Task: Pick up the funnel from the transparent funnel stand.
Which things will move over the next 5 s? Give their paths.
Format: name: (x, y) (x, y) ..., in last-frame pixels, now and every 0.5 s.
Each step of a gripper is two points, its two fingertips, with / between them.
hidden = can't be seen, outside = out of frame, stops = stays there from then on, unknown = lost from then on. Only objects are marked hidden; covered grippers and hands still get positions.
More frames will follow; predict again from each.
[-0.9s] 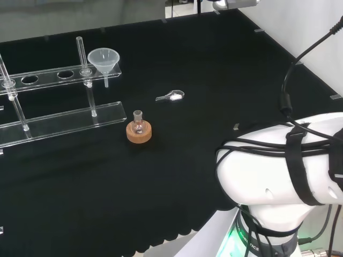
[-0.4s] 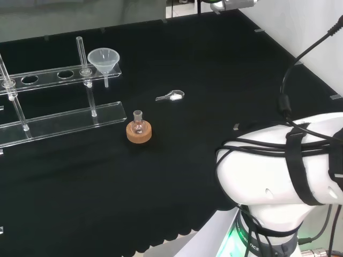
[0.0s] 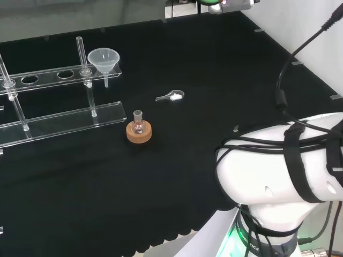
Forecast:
robot gripper: outside outside outside outside outside (113, 35)/(121, 22) (100, 49)/(108, 34) (89, 61)/(97, 44) (91, 69)/(98, 51) (92, 70)/(99, 53) (96, 71)/(102, 54)

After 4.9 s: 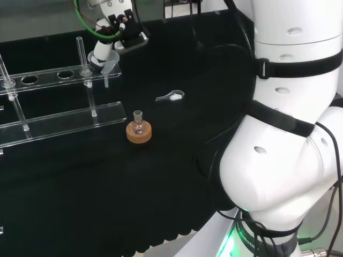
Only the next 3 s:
translucent plastic funnel: (104, 62) (104, 62) (104, 63) (104, 64) (104, 63) (105, 58) (107, 53)

